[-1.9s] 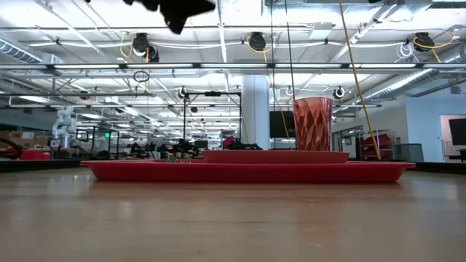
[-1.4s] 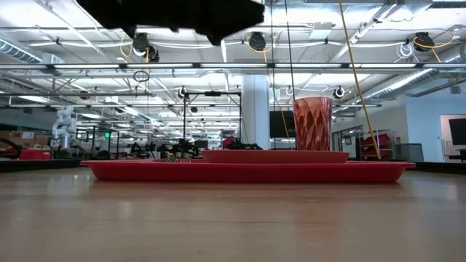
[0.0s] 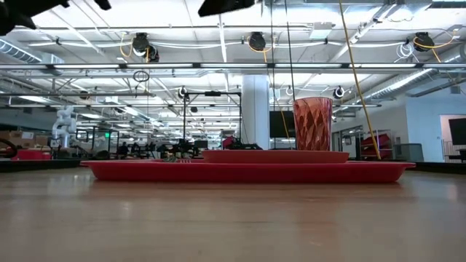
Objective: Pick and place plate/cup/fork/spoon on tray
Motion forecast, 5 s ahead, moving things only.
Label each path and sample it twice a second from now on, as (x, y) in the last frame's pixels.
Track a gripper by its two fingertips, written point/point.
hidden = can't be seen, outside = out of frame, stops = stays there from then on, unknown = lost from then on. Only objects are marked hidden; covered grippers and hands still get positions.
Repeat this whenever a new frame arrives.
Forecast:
robot's right gripper: (200, 19)/(210, 19) (191, 29)/(200, 31) (180, 33)/(188, 36) (176, 112)/(184, 114) (193, 132)/(198, 131) (185, 150)/(187, 146) (197, 162)/(195, 155) (193, 158)/(191, 150) (189, 160)/(188, 152) (189, 160)/(188, 153) (182, 160)/(188, 157)

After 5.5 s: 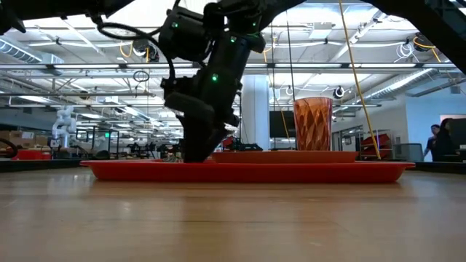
orange-red plate: (285, 159) (293, 159) stops
metal fork: (180, 162) hidden (179, 162) (179, 162) (179, 162) (179, 162) (179, 162) hidden hidden (169, 161) (169, 161)
robot's left gripper: outside outside outside outside outside outside outside outside (141, 0)/outside (146, 29)/(147, 28) (173, 79)/(173, 79)
robot's right gripper: (191, 169)/(199, 168) (177, 171)/(187, 170) (159, 146)/(166, 144) (183, 143)/(191, 140) (185, 155)/(194, 152) (174, 156)/(183, 157) (176, 159)/(186, 160) (166, 155)/(176, 156) (171, 159)/(171, 159) (171, 109)/(173, 109) (220, 7)/(223, 10)

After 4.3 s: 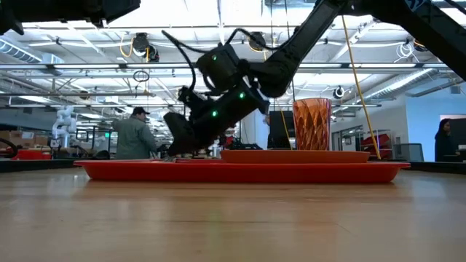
robot's left gripper: (142, 4)/(143, 1) (157, 50)/(158, 49) (180, 105)/(180, 108) (173, 141)/(162, 151) (171, 142)/(165, 146) (168, 160)/(162, 164) (177, 158)/(171, 162) (183, 157)/(177, 161) (183, 166)/(178, 170) (186, 160)/(185, 161) (192, 156)/(188, 159)
robot's right gripper: (168, 149)/(169, 149) (195, 37)/(198, 38) outside outside outside outside outside stops

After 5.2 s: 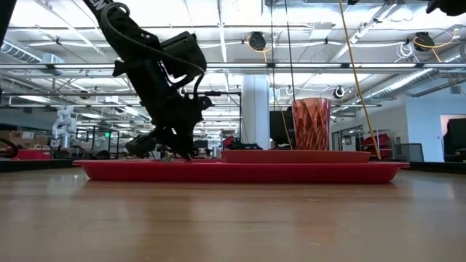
red tray: (241, 172) (241, 172) (241, 172) (241, 172) (241, 172) (241, 172) (241, 172) (245, 171) (240, 171) (227, 171) (224, 171)
orange-red plate: (295, 159) (295, 159) (295, 159) (295, 159) (295, 159) (295, 159) (296, 159) (300, 157) (297, 159) (286, 159) (284, 159)
faceted translucent orange cup: (312, 133) (312, 133) (312, 133) (312, 133) (312, 133) (312, 133) (312, 133) (312, 134) (309, 134) (302, 133) (301, 133)
robot's left gripper: (195, 156)/(191, 160) (199, 157)/(195, 161) (216, 132)/(213, 136) (205, 132)/(203, 133) (197, 158)/(193, 159) (204, 156)/(192, 160) (199, 174)/(187, 178) (196, 173)/(193, 174) (192, 174)/(189, 175) (179, 169)/(175, 170) (188, 142)/(185, 143)

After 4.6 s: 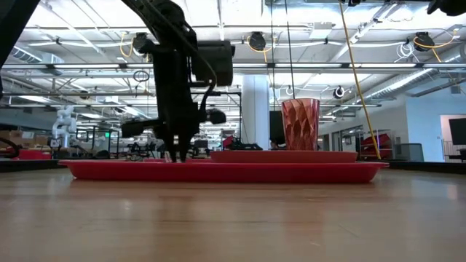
metal fork: (174, 158) (173, 153) (173, 148) (170, 158) (176, 162) stops
robot's left gripper: (181, 165)/(178, 166) (184, 141)/(180, 142) (178, 144)/(174, 145) (171, 161)/(168, 162) (172, 167)/(161, 167) (175, 166)/(159, 168) (164, 153)/(155, 154) (159, 127)/(155, 130) (128, 133)/(120, 135) (136, 148)/(125, 149) (127, 165)/(116, 165)

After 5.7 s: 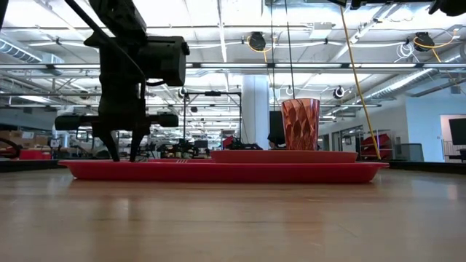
metal spoon: hidden hidden hidden (140, 156) (142, 156) (147, 157) (153, 158) (151, 159) (146, 161) (143, 161) hidden
robot's left gripper: (132, 168)/(120, 169) (141, 168)/(132, 170) (133, 167)/(133, 167) (136, 158)/(136, 158) (141, 157)/(141, 157) (150, 158)/(150, 158) (155, 158)/(155, 158) (151, 160)/(150, 160) (149, 160)/(147, 160) (151, 152)/(150, 154) (162, 130)/(164, 130)

